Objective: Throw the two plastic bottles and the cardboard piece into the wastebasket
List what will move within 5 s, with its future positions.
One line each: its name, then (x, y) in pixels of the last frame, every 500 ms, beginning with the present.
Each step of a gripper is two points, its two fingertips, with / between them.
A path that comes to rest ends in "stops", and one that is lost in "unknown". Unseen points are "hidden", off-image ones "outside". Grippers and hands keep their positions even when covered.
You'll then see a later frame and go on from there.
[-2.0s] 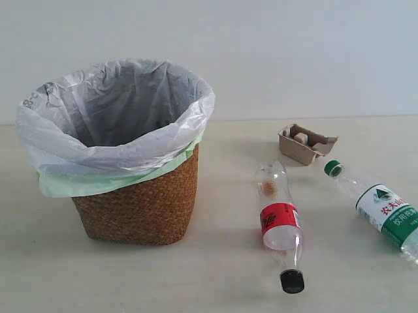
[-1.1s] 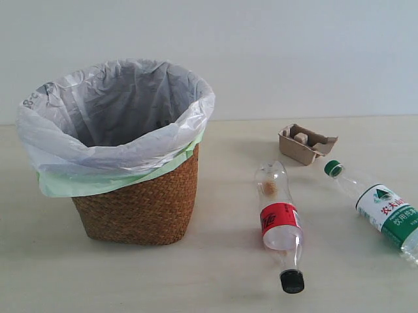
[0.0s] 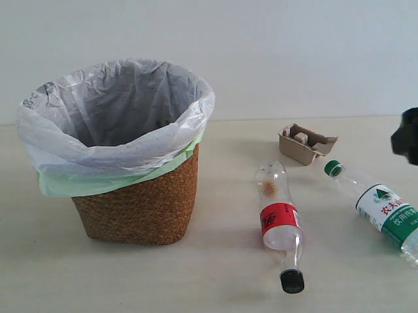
green-label plastic bottle: (381, 210) (381, 210) (381, 210) (382, 173) (382, 112) (383, 51) (346, 23) (284, 17) (222, 11) (189, 8) (162, 6)
robot's right gripper: (400, 145)/outside (376, 237)/outside (363, 230)/(413, 197) (360, 226)/(408, 193) (371, 219)/(399, 203) (367, 102)/(406, 92) outside (271, 18)/outside outside outside outside

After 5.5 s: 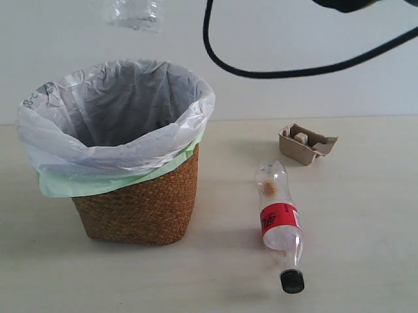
green-label plastic bottle: (136, 3) (241, 8) (121, 77) (109, 130) (109, 161) hidden hidden hidden hidden hidden hidden
red-label plastic bottle: (280, 220) (280, 220) (280, 220) (280, 220) (280, 220) (280, 220) (280, 220) (281, 203) (284, 114) (288, 26) (247, 8)
robot's right gripper: outside outside outside (141, 23)/(214, 19) (258, 147)/(326, 118) (259, 205)/(319, 189) (239, 216)/(293, 204) (259, 220)/(288, 211) (260, 135)/(292, 124) outside outside

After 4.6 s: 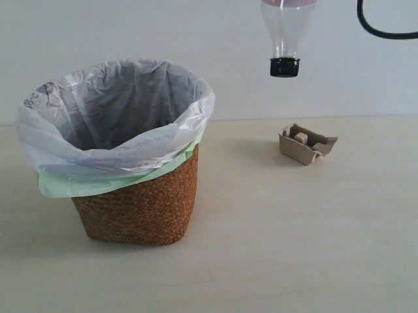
red-label plastic bottle: (289, 8) (237, 9) (185, 9) (148, 10) (132, 12) (125, 12) (131, 10) (137, 8) (147, 37) (153, 106) (146, 142)
robot's right gripper: outside outside outside outside outside outside outside outside outside outside (252, 26)/(315, 31)

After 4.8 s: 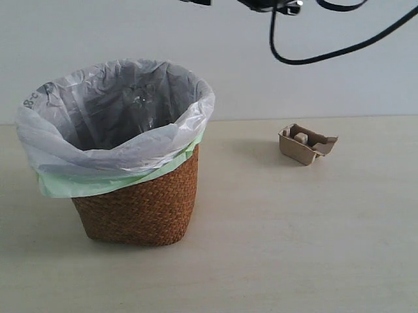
brown cardboard piece: (306, 145) (306, 145) (306, 145) (305, 144) (306, 123) (313, 68) (248, 28) (174, 29) (239, 38) (182, 18) (178, 36)
robot's right gripper: outside/(251, 2) (271, 100)/(328, 91) (289, 141)/(331, 113) (295, 160)/(322, 135) (308, 149)/(320, 139) (307, 72)/(325, 64) (255, 51)/(274, 53) outside/(122, 10) (278, 44)/(300, 36) (148, 32)/(170, 42) (143, 31)/(165, 36)

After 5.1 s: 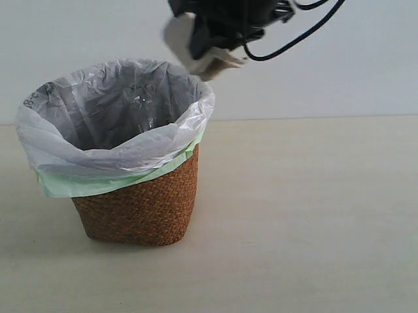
brown cardboard piece: (201, 47) (227, 57) (98, 136) stops
robot's right gripper: (197, 52)/(217, 51) (213, 61)/(234, 61) (178, 52)/(228, 54) (255, 43)/(255, 43) (307, 27)/(307, 27) outside outside stops

